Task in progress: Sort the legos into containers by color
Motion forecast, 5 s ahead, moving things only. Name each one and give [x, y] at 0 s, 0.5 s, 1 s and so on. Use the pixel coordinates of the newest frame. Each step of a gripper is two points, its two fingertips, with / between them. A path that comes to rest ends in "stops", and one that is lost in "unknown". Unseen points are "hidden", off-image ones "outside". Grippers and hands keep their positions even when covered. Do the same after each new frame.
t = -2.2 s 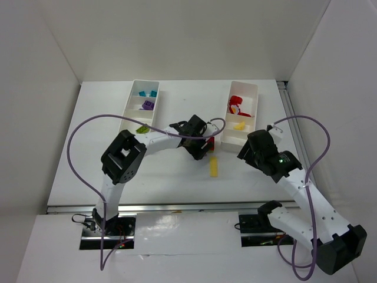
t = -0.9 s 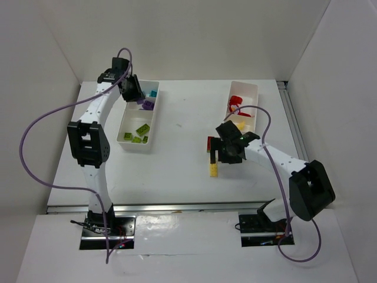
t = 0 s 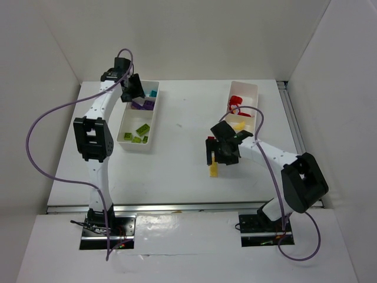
long yellow lego plate: [214, 167] [212, 167] [222, 148] [237, 125] [241, 125] stops
red lego brick: [211, 143] hidden hidden [211, 143] [211, 143] [211, 143] [210, 143] [203, 134] [189, 112] [190, 105] [191, 105]
lime green lego brick: hidden hidden hidden [210, 149] [210, 149] [210, 149] [210, 148] [204, 139] [191, 118] [193, 111] [194, 111]
robot's left gripper: [133, 100]/[144, 97] [138, 90]/[150, 87] [139, 92]/[151, 89] [147, 97]/[160, 95] [183, 124]/[195, 126] [195, 137]/[207, 139] [203, 144]/[215, 146] [205, 142]/[211, 143] [188, 116]/[192, 114] [191, 110]/[192, 108] [191, 108]/[191, 106]
robot's right gripper: [209, 164]/[226, 164] [209, 168]/[217, 167] [210, 152]/[216, 151] [233, 121]/[239, 122] [236, 119]/[245, 122] [243, 108]/[253, 111] [251, 107]/[262, 111] [250, 108]/[261, 113] [227, 113]/[240, 116] [200, 113]/[209, 112] [192, 111]/[197, 110]

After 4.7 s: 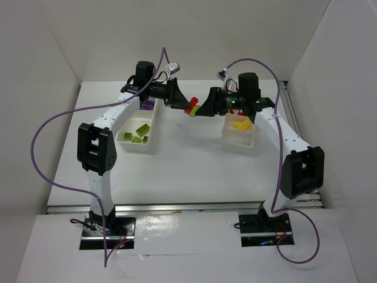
red lego brick: [191, 105] [191, 104] [185, 100] [152, 79] [141, 72] [165, 77] [211, 89] [233, 99] [225, 94] [217, 97] [214, 101]
lime green lego brick: [194, 111] [194, 110] [195, 114] [169, 121] [146, 125] [141, 123] hidden [142, 122] hidden hidden [142, 122]
robot's left gripper: [191, 109]/[192, 107] [192, 108]/[191, 106] [186, 104]/[186, 102] [155, 82]/[156, 80] [140, 75]/[141, 73] [162, 79]/[164, 77] [215, 85]/[217, 83] [232, 106]/[235, 104] [215, 98]/[218, 95] [219, 98]/[222, 95] [210, 105]/[212, 103]
robot's right gripper: [195, 113]/[203, 112] [193, 110]/[194, 110] [194, 112]/[197, 112] [175, 120]/[179, 119] [136, 126]/[144, 123] [163, 125]/[170, 124] [224, 129]/[228, 130] [249, 130]/[260, 137] [240, 130]/[252, 135] [238, 103]/[249, 110] [223, 92]/[234, 101]

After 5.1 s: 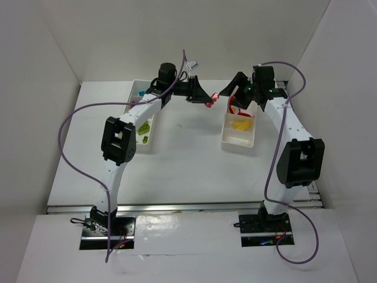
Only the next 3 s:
red lego brick: [212, 100] [211, 104] [209, 104] [211, 104] [223, 99] [239, 95] [239, 95]
robot's left gripper: [211, 103]/[212, 102] [209, 106]/[211, 105] [208, 106]/[210, 105] [203, 105]/[209, 104] [171, 104]/[184, 104] [147, 103]/[162, 101] [145, 100]/[159, 97]
robot's right gripper: [220, 94]/[230, 102] [212, 92]/[221, 101] [208, 99]/[213, 103] [210, 99]/[213, 102] [224, 95]/[228, 97] [236, 86]/[247, 94] [267, 88]/[283, 100]

